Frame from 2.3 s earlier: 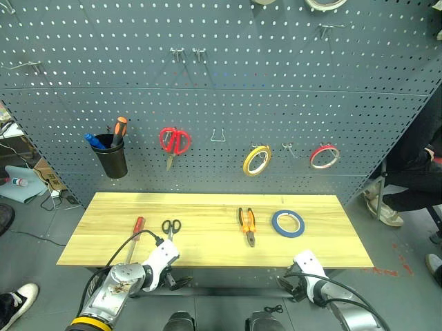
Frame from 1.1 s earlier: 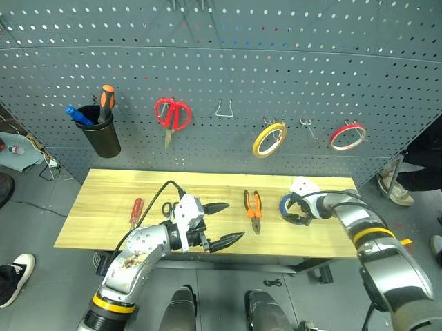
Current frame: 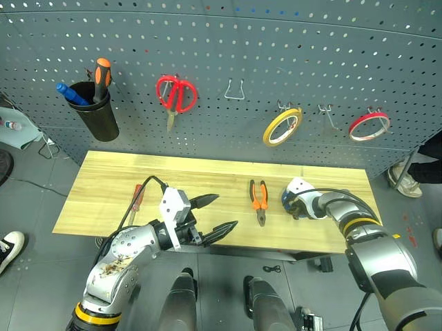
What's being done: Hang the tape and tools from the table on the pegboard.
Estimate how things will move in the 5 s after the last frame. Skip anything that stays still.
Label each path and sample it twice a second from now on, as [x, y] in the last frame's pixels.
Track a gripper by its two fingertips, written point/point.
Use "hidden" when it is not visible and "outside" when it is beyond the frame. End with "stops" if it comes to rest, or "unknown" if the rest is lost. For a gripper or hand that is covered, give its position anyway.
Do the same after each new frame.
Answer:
blue tape roll: [297, 200] [319, 169] [334, 132] [329, 126] [322, 130] [324, 130] [328, 131] [330, 131] [334, 132] stops
orange and black pliers: [259, 202] [262, 202] [259, 201] [258, 200] [258, 200] [259, 200] [262, 201] [261, 204] [219, 73] [230, 50] [245, 59]
left gripper: [220, 196]/[238, 221] [233, 173]/[251, 196] [239, 154]/[256, 174] [237, 155]/[254, 175] [218, 177]/[234, 196] [180, 209]/[194, 226] [180, 208]/[195, 225] [181, 202]/[196, 221] [174, 136]/[186, 144] [171, 114]/[184, 118] [167, 104]/[180, 106]
right gripper: [287, 210]/[289, 203] [302, 186]/[308, 178] [308, 154]/[317, 145] [302, 161]/[320, 150] [276, 188]/[300, 172] [241, 200]/[247, 184] [250, 199]/[257, 190] [252, 202]/[261, 197] [207, 86]/[227, 63] [217, 63]/[242, 37] [227, 64]/[258, 40]

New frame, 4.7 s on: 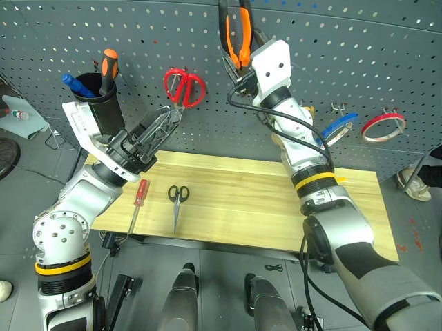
blue tape roll: [336, 132] [337, 132] [331, 130] [321, 126] [315, 124] [313, 123] [314, 123] hidden hidden [311, 128] [316, 130]
orange and black pliers: [237, 43] [252, 72] [244, 70] [232, 70] [226, 70] [224, 70] [224, 70] [225, 70] [226, 71] [226, 73] [229, 74]
black-handled scissors: [178, 203] [180, 202] [176, 203] [171, 204] [168, 205] [172, 193] [174, 159] [163, 121] [162, 113] [166, 108] [162, 101]
red-handled screwdriver: [139, 204] [141, 202] [136, 205] [131, 207] [128, 208] [127, 210] [126, 212] hidden hidden hidden [130, 210]
left gripper: [171, 106]/[184, 108] [163, 103]/[176, 103] [164, 169]/[189, 177] [157, 199]/[182, 202] [159, 210]/[171, 212] [167, 201]/[172, 202] [170, 169]/[174, 171] [160, 136]/[165, 137] [144, 146]/[159, 146] [123, 174]/[154, 173] [97, 183]/[134, 181]
right gripper: [223, 55]/[251, 29] [231, 72]/[264, 50] [247, 154]/[267, 125] [240, 186]/[251, 158] [238, 191]/[248, 163] [239, 182]/[252, 152] [239, 159]/[257, 122] [235, 128]/[257, 89] [229, 142]/[248, 103] [220, 183]/[232, 147] [196, 204]/[204, 167]

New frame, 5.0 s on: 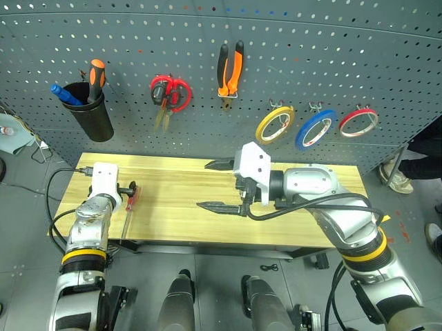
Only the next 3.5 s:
blue tape roll: [316, 130] [318, 124] [317, 123] [321, 127] hidden hidden [337, 131] [328, 132]
orange and black pliers: [229, 74] [229, 66] [228, 64] [235, 65] [245, 67] [248, 67] [250, 68] [244, 73]
black-handled scissors: [162, 101] [162, 94] [162, 94] [170, 93] [173, 93] [175, 92] [178, 93] [178, 98]
red-handled screwdriver: [130, 210] [128, 206] [132, 205] [124, 122] [98, 68] [94, 68] [93, 71] [94, 79]
left gripper: [97, 183]/[134, 181] [115, 196]/[145, 197] [128, 194]/[139, 194] [121, 114]/[131, 114] [82, 47]/[106, 45] [65, 27]/[102, 21] [65, 42]/[111, 37] [174, 186]/[202, 192]
right gripper: [196, 204]/[204, 167] [195, 199]/[202, 163] [200, 185]/[211, 151] [203, 88]/[226, 54] [206, 78]/[229, 47] [212, 88]/[235, 55] [236, 135]/[257, 106] [259, 205]/[280, 187]

